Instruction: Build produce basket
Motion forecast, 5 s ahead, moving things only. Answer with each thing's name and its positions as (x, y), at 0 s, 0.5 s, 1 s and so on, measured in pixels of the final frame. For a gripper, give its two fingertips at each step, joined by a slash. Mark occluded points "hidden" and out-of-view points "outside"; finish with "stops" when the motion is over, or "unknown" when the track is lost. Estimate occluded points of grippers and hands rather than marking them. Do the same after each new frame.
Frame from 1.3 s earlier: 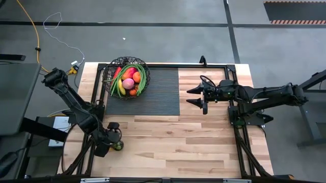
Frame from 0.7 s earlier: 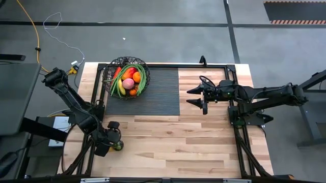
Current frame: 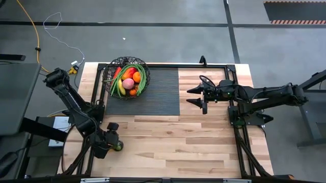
dark mangosteen with green cap: (118, 145) (121, 143) (124, 140) (128, 138) (139, 125) (149, 113) (160, 100) (158, 93) (145, 79) (133, 84) (133, 89)
robot's left gripper: (117, 143)/(115, 148) (118, 145)/(117, 149) (118, 146)/(118, 147) (126, 136)/(126, 137) (143, 103)/(143, 103) (150, 97)/(150, 97) (154, 98)/(154, 98) (154, 97)/(154, 97) (143, 71)/(143, 71) (130, 86)/(130, 86) (132, 89)/(133, 89)

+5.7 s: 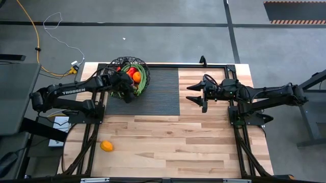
robot's left gripper: (133, 87)/(134, 90) (134, 79)/(137, 86) (134, 68)/(136, 75) (142, 89)/(142, 97) (142, 91)/(142, 99) (140, 95)/(141, 102) (120, 132)/(116, 140) (110, 146)/(104, 153) (111, 144)/(106, 152) (107, 142)/(102, 150) (108, 143)/(104, 150)

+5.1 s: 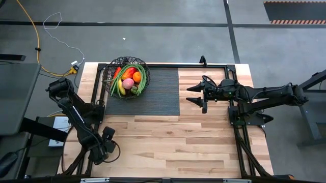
yellow-orange mango: hidden hidden hidden hidden (152, 95) (151, 88) (140, 76) (123, 79) (122, 88) (123, 91) (124, 91)
robot's left gripper: (108, 143)/(104, 150) (111, 144)/(107, 151) (135, 112)/(135, 120) (144, 82)/(144, 90) (153, 90)/(152, 97) (153, 89)/(152, 96) (137, 64)/(141, 69) (119, 77)/(124, 81) (122, 86)/(126, 90) (122, 87)/(128, 90) (122, 86)/(129, 91)

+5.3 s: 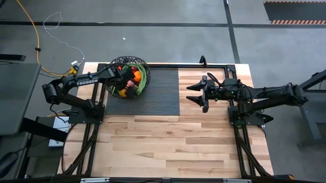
robot's left gripper: (121, 86)/(129, 91) (121, 85)/(129, 90) (120, 66)/(128, 69) (129, 58)/(136, 63) (149, 85)/(150, 96) (144, 87)/(145, 100) (142, 85)/(142, 95) (141, 90)/(141, 90) (129, 88)/(129, 88) (125, 94)/(125, 94) (127, 98)/(127, 98)

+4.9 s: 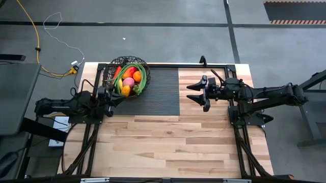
robot's right gripper: (186, 96)/(186, 88) (186, 93)/(187, 86) (193, 96)/(193, 88) (218, 91)/(217, 82) (213, 96)/(212, 88) (208, 101)/(207, 94) (205, 107)/(205, 99) (205, 106)/(204, 98) (205, 109)/(204, 102) (204, 107)/(204, 106) (204, 105)/(204, 105)

